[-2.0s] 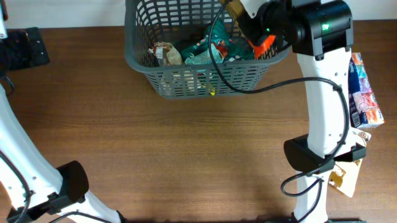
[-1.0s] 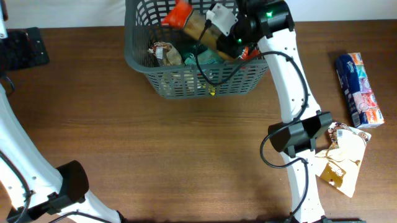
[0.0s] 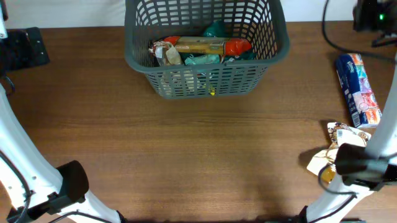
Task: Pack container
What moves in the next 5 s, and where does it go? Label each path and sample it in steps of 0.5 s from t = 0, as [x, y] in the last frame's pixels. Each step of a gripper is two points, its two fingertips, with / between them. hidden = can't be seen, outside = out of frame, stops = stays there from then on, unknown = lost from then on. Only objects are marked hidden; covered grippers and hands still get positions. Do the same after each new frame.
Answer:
blue Kleenex tissue multipack: [359, 90] [359, 90] [359, 90] [359, 90] [358, 89] [351, 74] [343, 9] [247, 19] [203, 32] [201, 42] [207, 47]
robot's right gripper: [356, 11]/[379, 10] [387, 73]/outside [376, 84]/outside [357, 96]/[382, 98] [352, 103]/[367, 104] [346, 89]/[348, 91] outside [241, 23]/[244, 20] [223, 40]/[224, 37] [217, 54]/[225, 42] [218, 26]/[232, 9]

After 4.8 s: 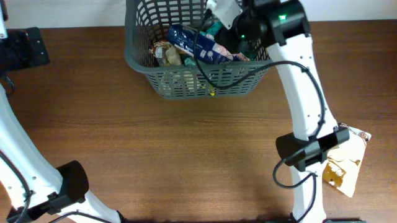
beige and gold snack pouch: [341, 159] [341, 159] [341, 159] [341, 159] [341, 159] [341, 159] [342, 125] [336, 82] [291, 18] [233, 18] [215, 23]
robot's right gripper: [216, 39]/[227, 23] [249, 10]/outside [363, 72]/outside [339, 125]/[360, 135] [338, 133]/[359, 144] [330, 148]/[350, 159] [342, 153]/[342, 153] [359, 63]/[359, 63] outside [224, 3]/[225, 2] [212, 26]/[227, 11]

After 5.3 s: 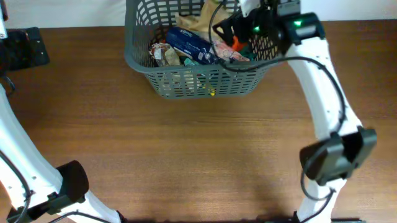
robot's left gripper: outside/[41, 44] outside/[41, 44] outside/[41, 44] outside/[41, 44] outside/[41, 44] outside/[41, 44] outside/[41, 44] outside/[41, 44] outside/[41, 44] outside/[39, 42] [29, 3]/[85, 7]
robot's right gripper: [215, 26]/[239, 8] [300, 7]/outside [323, 16]/[380, 4] [315, 50]/[366, 37] [333, 102]/[390, 95] [285, 149]/[320, 142] [286, 154]/[319, 150] [284, 157]/[316, 152] stops

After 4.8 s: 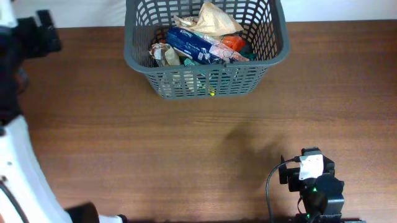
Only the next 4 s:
robot's left gripper: outside/[49, 14] [40, 42]/[97, 46] [73, 107]/[118, 109] [90, 130]/[129, 131] [98, 138]/[134, 139] [103, 146]/[137, 147] stops

